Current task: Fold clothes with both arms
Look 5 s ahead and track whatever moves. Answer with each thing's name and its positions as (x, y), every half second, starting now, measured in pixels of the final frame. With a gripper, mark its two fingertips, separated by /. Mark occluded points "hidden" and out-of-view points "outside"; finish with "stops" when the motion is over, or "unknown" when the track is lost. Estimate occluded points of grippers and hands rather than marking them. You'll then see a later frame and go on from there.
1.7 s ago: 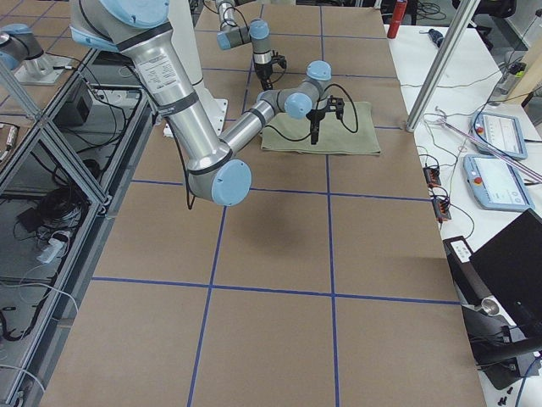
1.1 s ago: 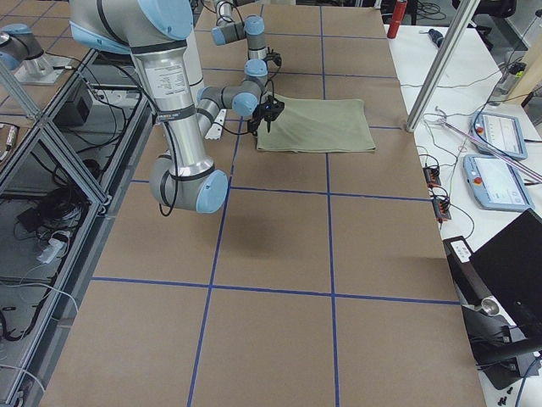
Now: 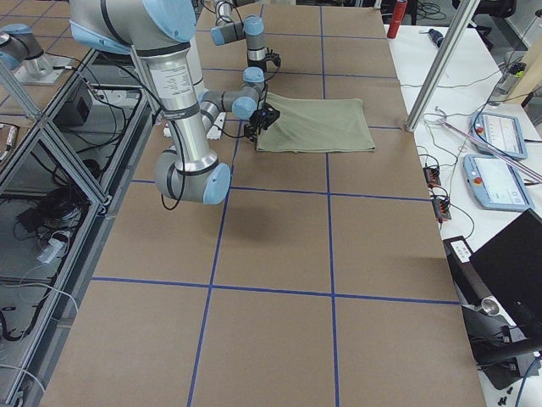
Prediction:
olive green garment: (315, 125) (315, 125) (314, 125) (313, 125) (312, 125) (300, 122) (292, 120) (293, 121) (295, 121) stops
robot's left gripper: (261, 99)/(262, 99) (261, 99)/(262, 99) (261, 98)/(262, 99) (261, 98)/(262, 99) (260, 98)/(261, 99) (248, 92)/(249, 93) (234, 80)/(234, 81) (241, 77)/(242, 77) (269, 81)/(270, 81) (290, 84)/(290, 85) (309, 88)/(312, 90)
robot's right gripper: (265, 130)/(252, 141) (265, 132)/(253, 143) (265, 133)/(253, 143) (261, 136)/(257, 139) (259, 132)/(259, 133) (252, 119)/(251, 119) (235, 104)/(234, 104) (244, 104)/(244, 104) (272, 103)/(271, 103) (298, 109)/(298, 110) (311, 113)/(308, 116)

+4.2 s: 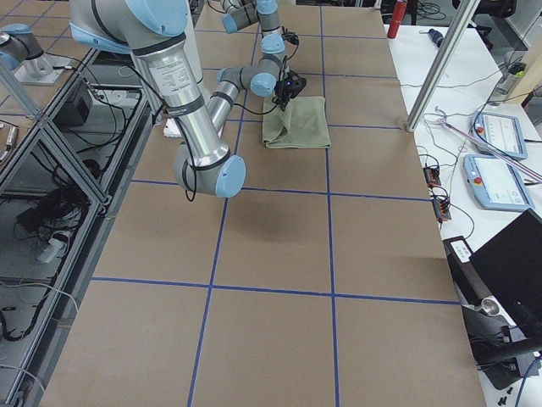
robot's left gripper: (280, 82)/(281, 83) (299, 88)/(300, 89) (321, 82)/(327, 86) (335, 66)/(343, 73) (343, 52)/(348, 60) (343, 45)/(348, 54) stops
robot's right gripper: (287, 105)/(286, 106) (304, 111)/(303, 112) (324, 114)/(314, 123) (332, 109)/(320, 123) (310, 100)/(300, 113) (290, 106)/(284, 119) (308, 114)/(306, 126) (327, 120)/(327, 133) (331, 117)/(330, 130) (327, 120)/(323, 128) (324, 127)/(323, 129)

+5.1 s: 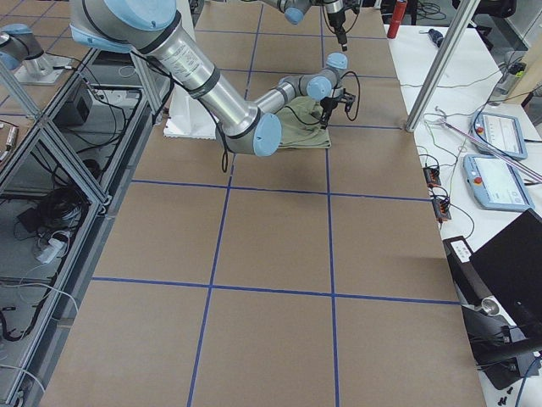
robot's left gripper: (340, 44)/(344, 52) (340, 44)/(344, 51) (340, 44)/(344, 51) (340, 44)/(344, 51) (340, 44)/(344, 51) (341, 44)/(345, 51) (340, 44)/(345, 51) (334, 64)/(340, 69) (330, 71)/(335, 76) (332, 43)/(333, 50) (329, 11)/(325, 19)
robot's right gripper: (324, 127)/(323, 129) (325, 122)/(321, 131) (320, 126)/(315, 135) (318, 129)/(314, 135) (318, 132)/(318, 133) (319, 136)/(319, 136) (323, 136)/(320, 139) (336, 124)/(329, 134) (341, 133)/(337, 148) (335, 165)/(335, 185) (320, 212)/(326, 236)

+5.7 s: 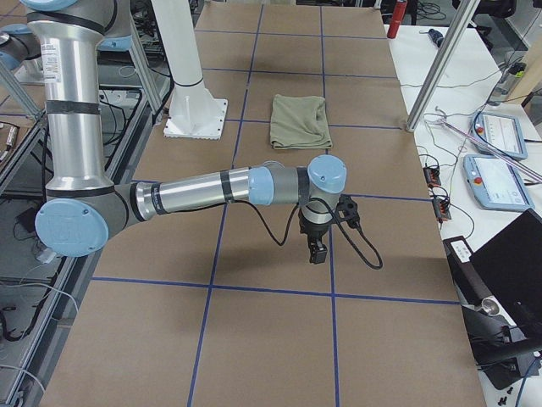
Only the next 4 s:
robot's right gripper: (304, 234)/(312, 261) (295, 248)/(299, 277) (286, 257)/(287, 286) (287, 254)/(287, 284) (289, 253)/(288, 283) stops

